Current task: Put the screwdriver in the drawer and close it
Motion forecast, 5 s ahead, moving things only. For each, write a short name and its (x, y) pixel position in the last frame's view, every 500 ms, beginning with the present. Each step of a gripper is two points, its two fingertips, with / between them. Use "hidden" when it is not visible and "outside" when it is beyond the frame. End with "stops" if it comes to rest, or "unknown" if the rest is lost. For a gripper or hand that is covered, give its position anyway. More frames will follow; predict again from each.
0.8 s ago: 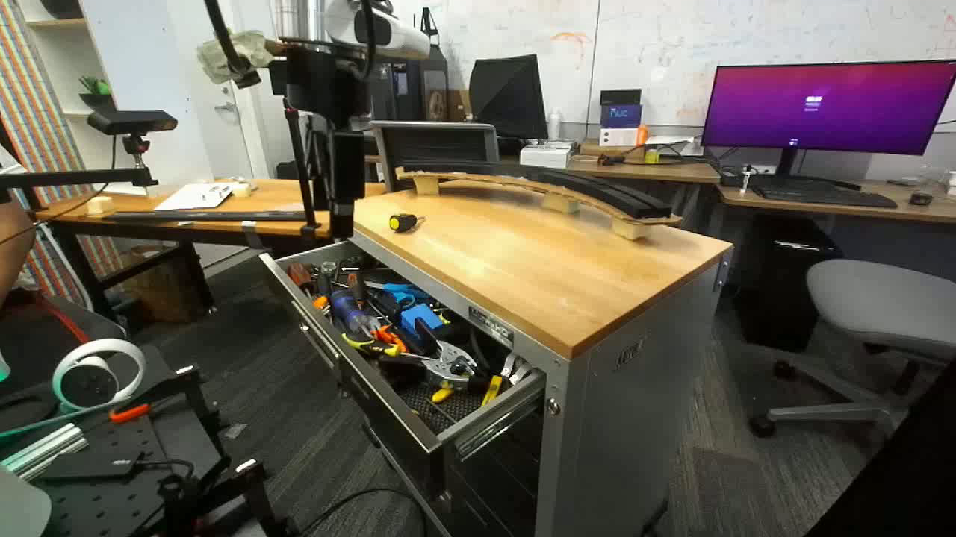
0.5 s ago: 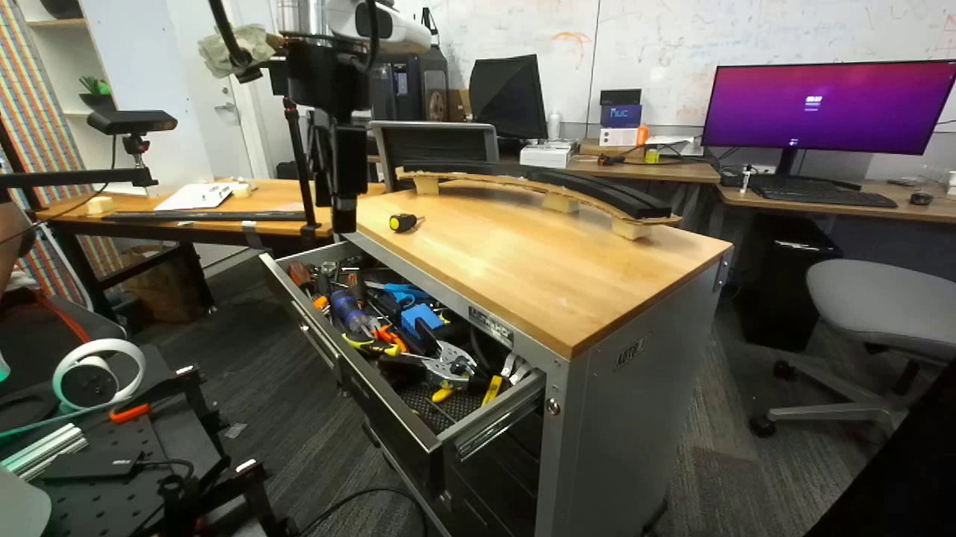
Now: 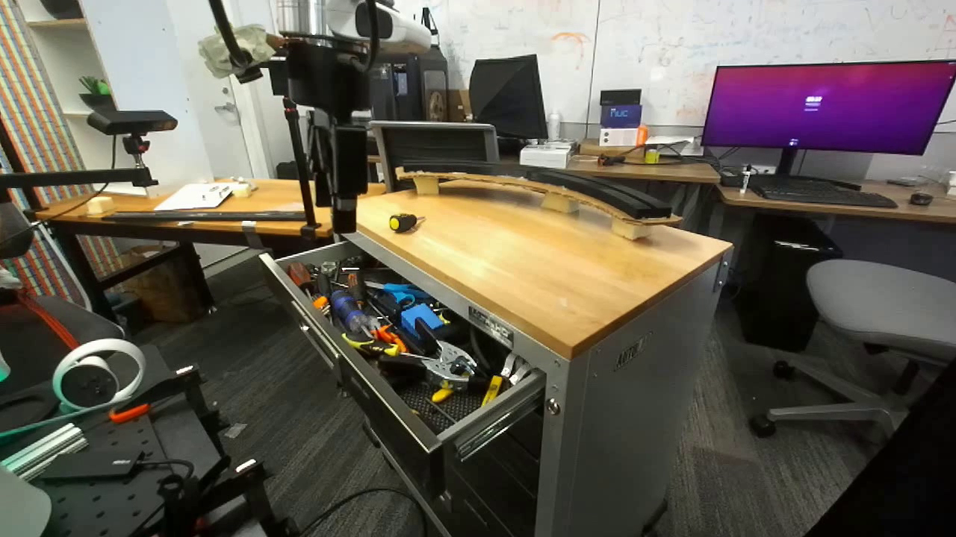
black and yellow stubby screwdriver: (405, 222) (405, 222) (405, 222) (405, 222) (405, 223) (365, 228) (325, 260) (313, 283) hidden hidden hidden
black metal tool drawer: (397, 342) (397, 342) (397, 342) (397, 342) (397, 342) (397, 342) (397, 342) (397, 342) (397, 342) (408, 338) (427, 328)
gripper: (346, 233)/(327, 210) (346, 235)/(325, 212) (359, 231)/(334, 214) (412, 223)/(386, 216) (423, 230)/(408, 226) (380, 235)/(368, 231) (330, 256)/(316, 253) (332, 269)/(301, 260) (309, 323)/(293, 309) (306, 331)/(304, 327) (353, 303)/(352, 302)

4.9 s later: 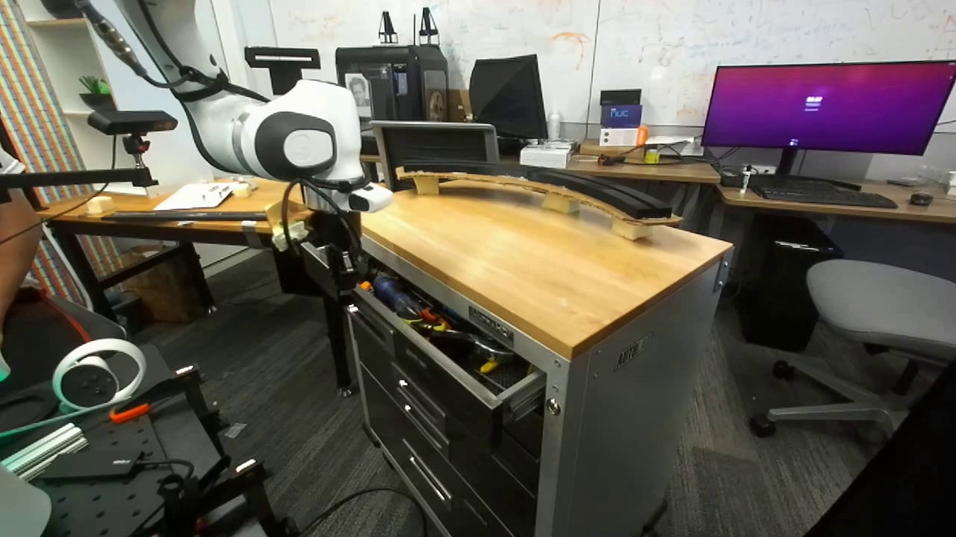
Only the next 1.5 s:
gripper: (345, 306)/(344, 305) (390, 286)/(388, 285) (350, 287)/(337, 278) (309, 202)/(285, 192)

